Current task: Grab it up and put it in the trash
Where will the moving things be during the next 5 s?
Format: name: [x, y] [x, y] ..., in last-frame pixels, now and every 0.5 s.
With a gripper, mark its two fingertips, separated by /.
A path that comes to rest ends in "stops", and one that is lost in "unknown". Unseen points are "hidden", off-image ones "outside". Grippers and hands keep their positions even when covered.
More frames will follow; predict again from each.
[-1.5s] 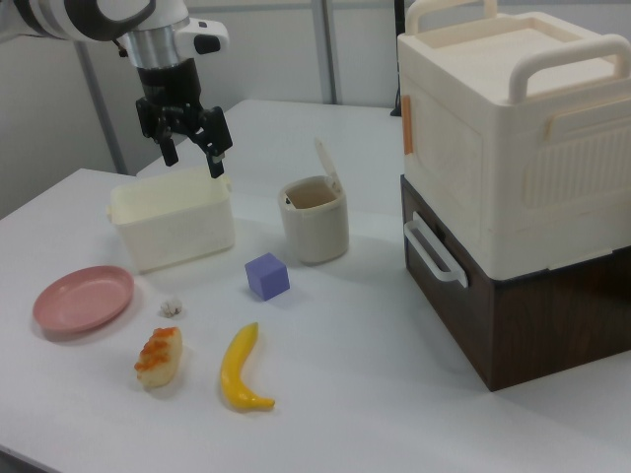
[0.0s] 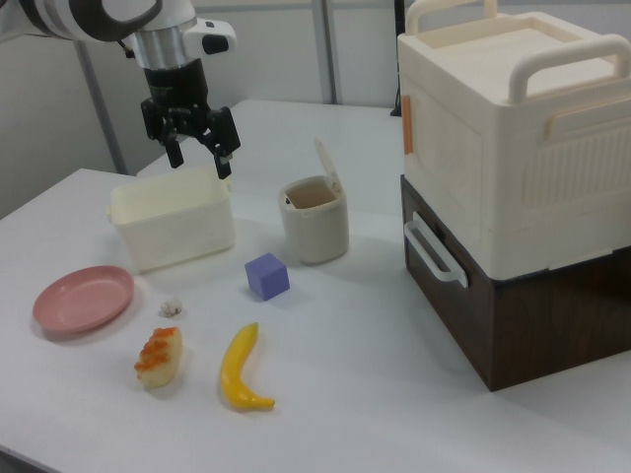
crumpled white paper ball: [171, 307] [171, 307] [171, 307] [171, 307] [171, 307] [171, 307] [171, 307] [171, 307] [171, 304] [173, 295] [212, 255]
gripper: [224, 174]/[181, 165] [221, 176]/[177, 167] [220, 176]/[176, 168] [212, 183]/[168, 175] [190, 223]/[155, 220] [177, 277]/[150, 279] [185, 275]/[162, 273] [176, 294]/[152, 293] [176, 306]/[159, 305] [177, 299]/[172, 299] [219, 212]/[214, 210]

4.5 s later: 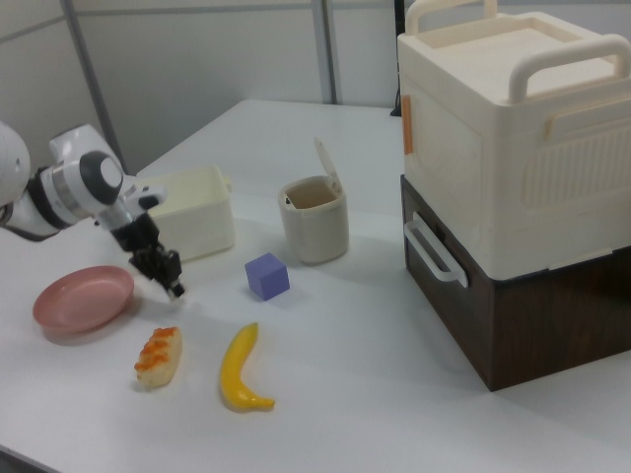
crumpled white paper ball: [174, 295] [215, 251] [257, 208] [293, 171] hidden hidden hidden hidden hidden hidden hidden
gripper: [180, 295]/[174, 295] [222, 206]/[217, 205] [263, 173]/[259, 169] [293, 180]/[290, 176] [294, 181]/[286, 171] [288, 179]/[272, 164] [245, 183]/[218, 177] [231, 176]/[194, 172] [238, 167]/[199, 159] [232, 161]/[191, 148] unknown

